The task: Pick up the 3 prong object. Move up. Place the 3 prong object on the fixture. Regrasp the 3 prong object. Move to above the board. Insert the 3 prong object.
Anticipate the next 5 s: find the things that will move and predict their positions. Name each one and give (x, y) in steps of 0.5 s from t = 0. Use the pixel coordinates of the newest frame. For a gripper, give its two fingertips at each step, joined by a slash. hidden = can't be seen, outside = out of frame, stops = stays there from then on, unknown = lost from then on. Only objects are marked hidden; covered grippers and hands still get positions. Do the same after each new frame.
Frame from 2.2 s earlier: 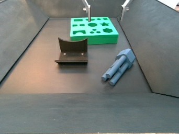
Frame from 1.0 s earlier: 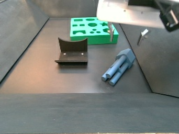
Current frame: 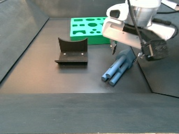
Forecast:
blue three-prong object: (120, 66) (119, 65) (120, 65) (120, 63) (121, 59) (124, 49) (127, 37) (129, 23) (121, 20) (113, 16) (104, 13)
gripper: (114, 54)/(133, 62) (117, 59)/(128, 64) (119, 59)/(127, 63) (119, 59)/(128, 63) (121, 54)/(130, 57) (122, 46)/(132, 49) (125, 35)/(136, 38) (129, 21)/(141, 24) (117, 16)/(128, 18) (106, 14)/(117, 15) (96, 11)/(107, 12)

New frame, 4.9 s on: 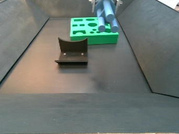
blue three-prong object: (107, 13) (95, 15) (81, 17) (73, 18) (74, 27) (74, 35) (74, 39) stops
gripper: (98, 12)/(109, 13) (87, 11)/(98, 11) (76, 10)/(86, 10) (68, 8)/(78, 8) (69, 8)/(79, 8) (70, 23)/(79, 23) (70, 31)/(79, 31) (67, 32)/(82, 32) (63, 21)/(83, 21) (60, 5)/(83, 5) outside

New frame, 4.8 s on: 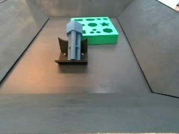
gripper: outside outside outside outside outside outside outside outside outside (61, 12)/(83, 11) (62, 27)/(83, 26)

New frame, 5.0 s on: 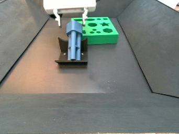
blue three-prong object: (74, 40) (73, 39) (74, 29) (76, 14) (79, 1) (81, 0) hidden hidden hidden hidden hidden
gripper: (62, 27)/(83, 26) (67, 36)/(79, 35) (70, 25)/(79, 25) (72, 11)/(82, 11) outside outside outside outside outside outside outside

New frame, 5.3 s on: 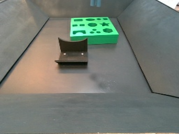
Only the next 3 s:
blue three-prong object: (96, 0) (96, 0) (97, 1) (98, 2) (97, 4) (96, 8) (97, 12)
gripper: outside outside outside outside outside (93, 2)/(96, 0) (93, 5)/(97, 3)

